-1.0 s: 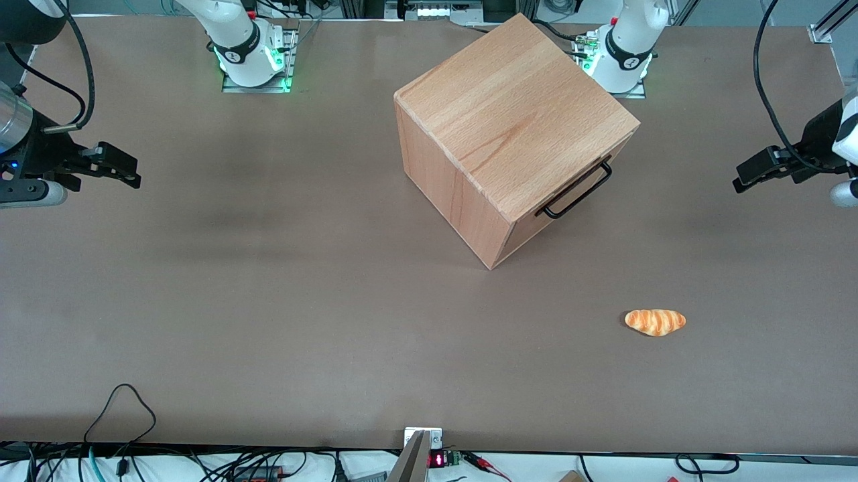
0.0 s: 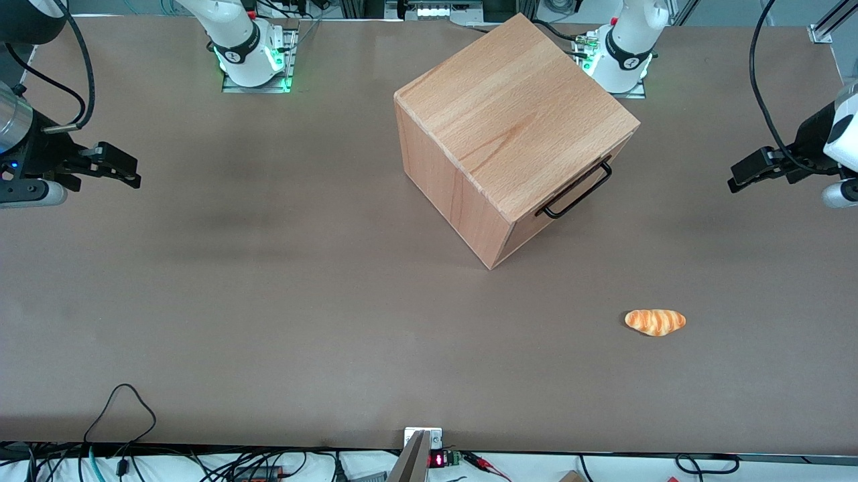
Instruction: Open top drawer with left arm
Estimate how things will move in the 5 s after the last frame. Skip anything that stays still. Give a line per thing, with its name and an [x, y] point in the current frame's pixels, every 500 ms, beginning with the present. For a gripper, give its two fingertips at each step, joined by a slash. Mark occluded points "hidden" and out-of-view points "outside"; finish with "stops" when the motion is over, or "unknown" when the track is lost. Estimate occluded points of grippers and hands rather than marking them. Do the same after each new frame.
wooden top drawer with black handle: [524, 153] [524, 153] [524, 153] [524, 153] [524, 153] [524, 153] [531, 159] [541, 168] [566, 192] [579, 205] [585, 211]
right gripper: [729, 187]/[732, 171] [696, 186]/[699, 170] [610, 182]/[609, 168] [591, 185]/[592, 172] [586, 188]/[586, 176] [580, 191]/[580, 180] [585, 198]/[585, 187] [594, 206]/[595, 195] [626, 222]/[628, 209] [646, 228]/[649, 215] [657, 229]/[662, 216]

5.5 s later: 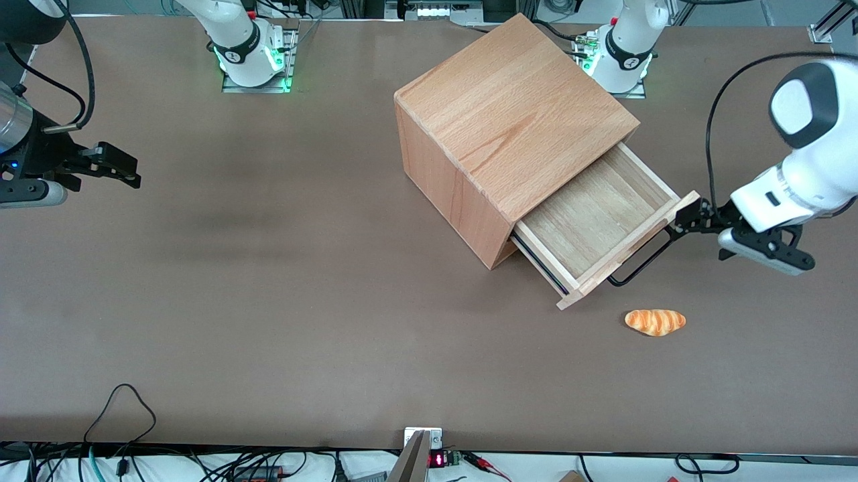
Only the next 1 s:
right gripper: [669, 230]/[674, 217] [722, 198]/[727, 176] [748, 177]/[752, 154]

